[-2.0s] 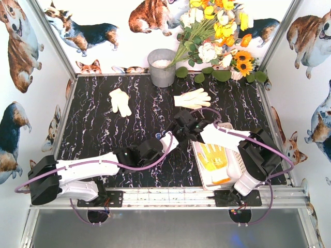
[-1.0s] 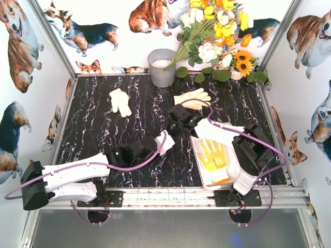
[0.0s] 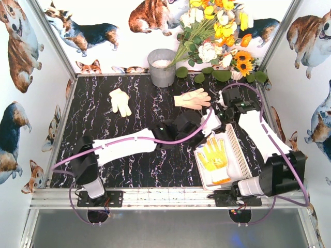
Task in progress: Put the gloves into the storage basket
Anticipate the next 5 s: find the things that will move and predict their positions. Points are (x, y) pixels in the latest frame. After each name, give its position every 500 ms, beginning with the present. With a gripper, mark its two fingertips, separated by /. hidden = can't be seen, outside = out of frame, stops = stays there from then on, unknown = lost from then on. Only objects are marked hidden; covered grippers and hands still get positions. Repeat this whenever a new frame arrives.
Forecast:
blue-dotted work glove: (205, 136) (213, 145) (213, 147) (213, 144) (213, 145) (214, 147) (214, 148) (214, 150) (214, 151) (214, 155) (214, 157)
robot's left gripper: (207, 141)/(207, 142) (216, 153)/(216, 153) (213, 155)/(213, 155) (208, 154)/(208, 154) (209, 158)/(209, 158) (211, 160)/(211, 160) (214, 163)/(214, 163) (216, 164)/(216, 165) (216, 164)/(217, 166) (213, 168)/(217, 175) (209, 163)/(214, 175)
robot's right gripper: (202, 133)/(203, 133) (207, 143)/(208, 143) (207, 145)/(207, 145) (203, 141)/(204, 142) (206, 146)/(206, 146) (208, 149)/(209, 149) (211, 152)/(211, 152) (210, 151)/(212, 152) (208, 151)/(213, 153) stops

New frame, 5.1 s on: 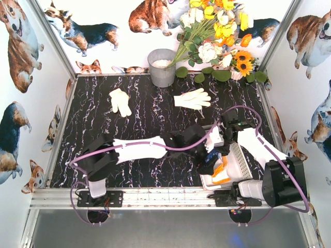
robot's left gripper: (208, 161)/(213, 173) (194, 143)/(202, 154) (193, 143)/(201, 153) (193, 143)/(201, 153) (193, 144)/(201, 154) (193, 143)/(201, 154) (188, 141)/(197, 151) (186, 140)/(196, 149) (183, 137)/(193, 146) stops
robot's right gripper: (206, 153)/(213, 155) (208, 154)/(216, 157) (214, 153)/(221, 155) (214, 153)/(215, 153) (209, 153)/(213, 155) (217, 144)/(225, 147) (217, 151)/(219, 152) (217, 146)/(224, 149) (215, 146)/(222, 150) (214, 142)/(220, 146) (215, 139)/(220, 142)

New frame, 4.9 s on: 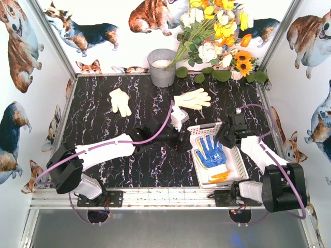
robot's left gripper: (182, 138)/(192, 147) (182, 138)/(192, 147) (182, 138)/(192, 147) (183, 139)/(193, 148) (183, 139)/(192, 148) (183, 140)/(193, 148) (182, 139)/(192, 148) (181, 138)/(191, 147) (170, 131)/(183, 137) (153, 127)/(168, 131) (160, 113)/(168, 112)
robot's right gripper: (215, 139)/(221, 142) (213, 137)/(216, 139) (210, 137)/(211, 137) (208, 137)/(209, 137) (209, 134)/(216, 136) (216, 133)/(217, 133) (213, 140)/(214, 140) (215, 139)/(216, 139) (213, 141)/(213, 142) (211, 143)/(213, 144) (214, 129)/(221, 131)

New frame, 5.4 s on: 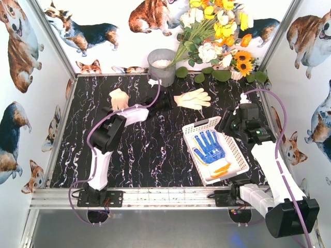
flat white knit glove: (193, 99) (193, 99) (182, 107) (149, 126) (137, 134) (152, 160) (159, 168) stops
robot's left gripper: (171, 106)/(176, 104) (175, 101)/(177, 100) (164, 110)/(164, 110) (136, 124)/(136, 124) (140, 119)/(140, 119) (162, 165)/(162, 165) (168, 170)/(175, 178) (147, 149)/(160, 150) (140, 161)/(150, 159) (140, 164)/(145, 162) (144, 161)/(144, 161)
robot's right gripper: (216, 127)/(223, 129) (216, 128)/(224, 130) (216, 128)/(223, 130) (202, 128)/(209, 130) (193, 127)/(199, 128) (193, 127)/(199, 128) (193, 128)/(198, 129) (177, 143)/(183, 142) (171, 163)/(177, 161) (167, 167)/(173, 166) (168, 164)/(172, 164)

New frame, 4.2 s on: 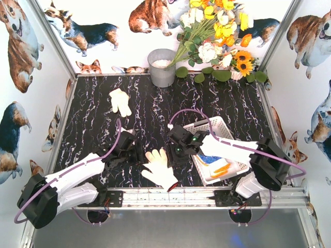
flat white knit glove: (160, 169) (160, 169) (158, 166) (155, 157) (153, 151) stops
robot's left gripper: (139, 164)/(148, 162) (142, 162)/(145, 161) (143, 157)/(143, 157) (147, 135)/(147, 135) (129, 116)/(140, 114) (117, 112)/(126, 108) (124, 105)/(124, 105) (118, 98)/(120, 98) (114, 100)/(118, 99) (113, 97)/(117, 96) (116, 97)/(116, 97)
robot's right gripper: (168, 166)/(174, 165) (167, 165)/(173, 164) (167, 162)/(167, 162) (164, 154)/(164, 154) (161, 146)/(169, 146) (180, 131)/(194, 129) (193, 129)/(207, 129) (192, 130)/(205, 130) (188, 134)/(200, 135) (186, 135)/(197, 137) (185, 137)/(196, 138)

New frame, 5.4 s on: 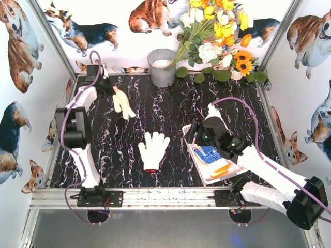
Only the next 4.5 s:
flat white knit glove: (153, 151) (153, 151) (153, 151) (153, 151) (153, 151) (153, 151) (153, 151) (153, 151) (153, 152) (154, 158)
crumpled white knit glove: (123, 103) (131, 104) (152, 115) (164, 128) (172, 134) (172, 126) (165, 115) (158, 118) (153, 137) (155, 141)
robot's left gripper: (115, 93)/(115, 93) (121, 95)/(121, 95) (152, 108)/(152, 108) (167, 125)/(167, 125) (168, 124)/(169, 127) (146, 103)/(155, 111) (112, 102)/(127, 104) (108, 104)/(125, 105) (109, 105)/(125, 105) (113, 106)/(129, 107)
robot's right gripper: (185, 136)/(196, 137) (185, 134)/(197, 135) (186, 121)/(198, 121) (178, 124)/(186, 122) (175, 127)/(175, 127) (170, 128)/(170, 128) (162, 112)/(162, 112) (155, 114)/(155, 114) (150, 139)/(150, 139) (152, 143)/(153, 142)

